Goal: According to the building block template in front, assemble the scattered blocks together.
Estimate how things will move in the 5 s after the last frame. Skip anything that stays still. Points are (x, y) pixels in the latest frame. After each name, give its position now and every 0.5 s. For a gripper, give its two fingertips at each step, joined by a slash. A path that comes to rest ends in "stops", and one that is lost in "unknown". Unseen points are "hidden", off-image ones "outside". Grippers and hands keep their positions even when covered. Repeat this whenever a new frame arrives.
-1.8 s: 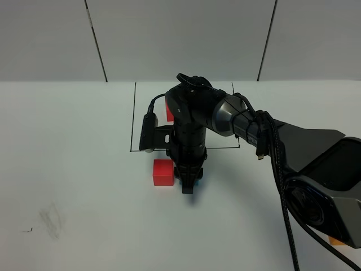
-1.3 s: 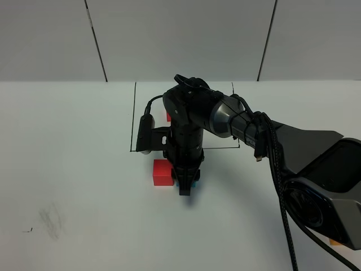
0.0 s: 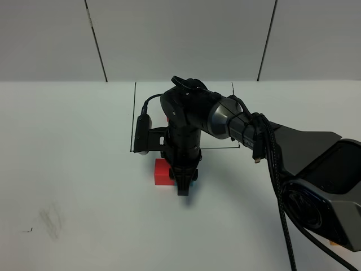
black robot gripper: (183, 186)/(184, 168) (186, 186)/(186, 168) (189, 186)/(187, 168) (190, 187)/(188, 168) (191, 187)/(188, 167) (192, 191)/(187, 162) (190, 179)/(187, 147) (211, 135)/(223, 107) (260, 98)/(296, 76) (318, 129)/(345, 115) (351, 182)/(360, 173)

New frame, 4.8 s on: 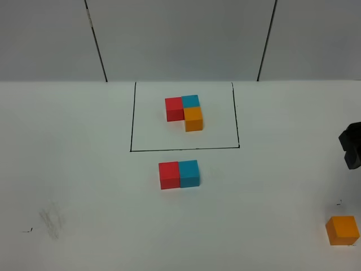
black robot gripper: (353, 167)/(360, 158) (347, 203)/(360, 196) (339, 222)/(360, 215) (334, 224)/(360, 218) (329, 226)/(360, 220) (328, 226)/(360, 220) (327, 226)/(360, 220) (325, 232)/(360, 227) (324, 238)/(360, 233) (328, 237)/(359, 233) (330, 236)/(357, 232)

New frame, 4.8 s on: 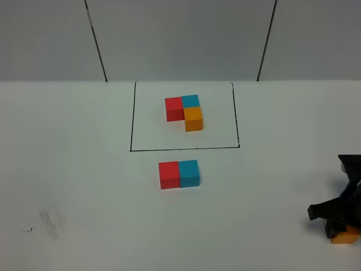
orange cube: (344, 229) (344, 228) (344, 210) (308, 216) (261, 213) (209, 205) (171, 204) (177, 202) (200, 203) (204, 203) (204, 204)
black robot gripper: (331, 236)/(358, 233) (330, 235)/(357, 232) (331, 217)/(358, 213) (294, 223)/(322, 218) (247, 220)/(275, 216) (196, 213)/(223, 208) (158, 213)/(184, 205) (164, 210)/(190, 202) (186, 211)/(213, 202) (189, 211)/(217, 203) (189, 212)/(217, 205)

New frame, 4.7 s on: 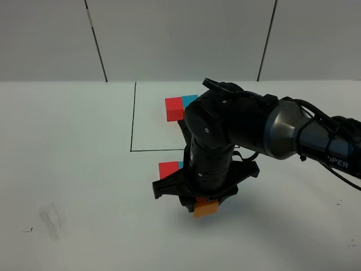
orange cube: (205, 203) (202, 204) (199, 206) (197, 207) (198, 205) (193, 200) (193, 201) (194, 203) (194, 203) (193, 201) (194, 199)
black robot gripper: (191, 211)/(219, 203) (188, 213)/(216, 206) (186, 214)/(212, 209) (184, 215)/(210, 210) (186, 212)/(212, 207) (181, 208)/(206, 203) (181, 208)/(206, 204) (182, 211)/(207, 207) (181, 212)/(206, 208) (181, 209)/(206, 205) (182, 207)/(207, 203)

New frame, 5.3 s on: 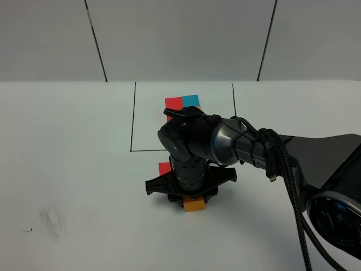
orange cube: (193, 198) (192, 196) (191, 195) (191, 193) (191, 191) (191, 191) (191, 190) (192, 188) stops
black robot gripper: (182, 207)/(206, 203) (180, 204)/(204, 201) (179, 203)/(204, 200) (179, 202)/(204, 198) (179, 200)/(204, 197) (179, 200)/(204, 197) (180, 199)/(204, 197) (180, 197)/(205, 195) stops

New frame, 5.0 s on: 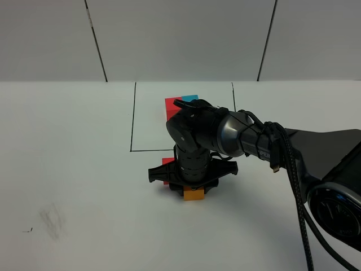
black robot gripper: (181, 195)/(205, 193) (182, 195)/(206, 193) (182, 195)/(206, 193) (182, 197)/(206, 194) (179, 195)/(209, 191) (169, 190)/(214, 184) (169, 192)/(215, 186) (168, 178)/(215, 172) (185, 136)/(235, 122) (248, 92)/(295, 70) (321, 65)/(356, 44)

